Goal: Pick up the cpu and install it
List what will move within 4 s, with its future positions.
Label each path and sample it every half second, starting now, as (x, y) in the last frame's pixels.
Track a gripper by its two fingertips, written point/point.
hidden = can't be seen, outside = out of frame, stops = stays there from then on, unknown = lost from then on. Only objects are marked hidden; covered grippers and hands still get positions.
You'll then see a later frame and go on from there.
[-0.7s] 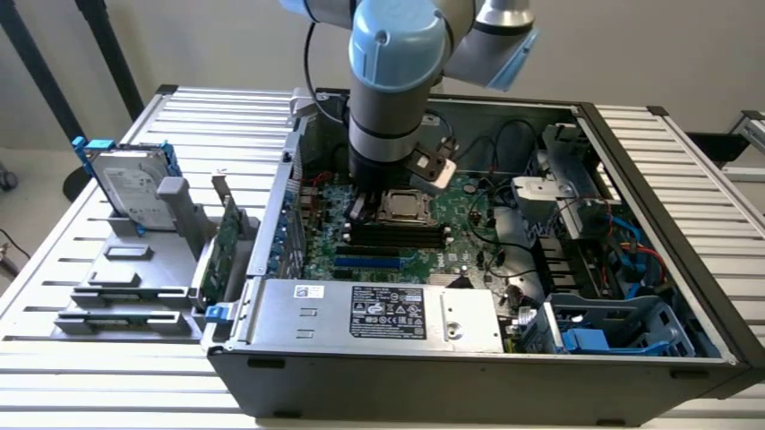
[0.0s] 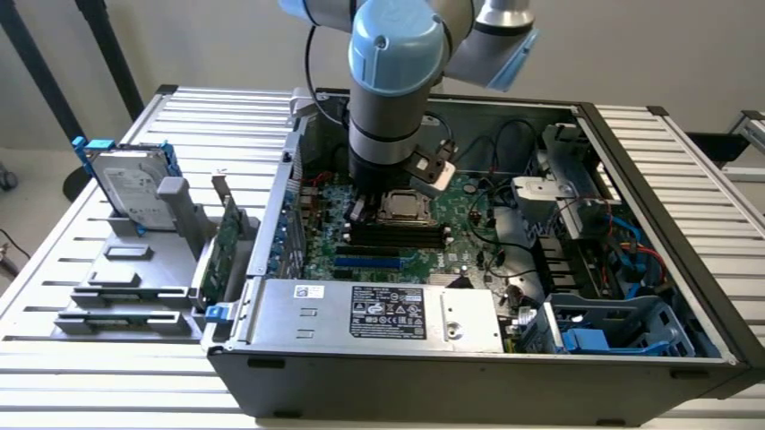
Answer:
gripper: (372, 222)/(372, 222) (372, 223)/(372, 223) (372, 224)/(373, 223) (372, 223)/(373, 223) (373, 216)/(373, 216) (372, 206)/(372, 206) (371, 200)/(372, 200) stops

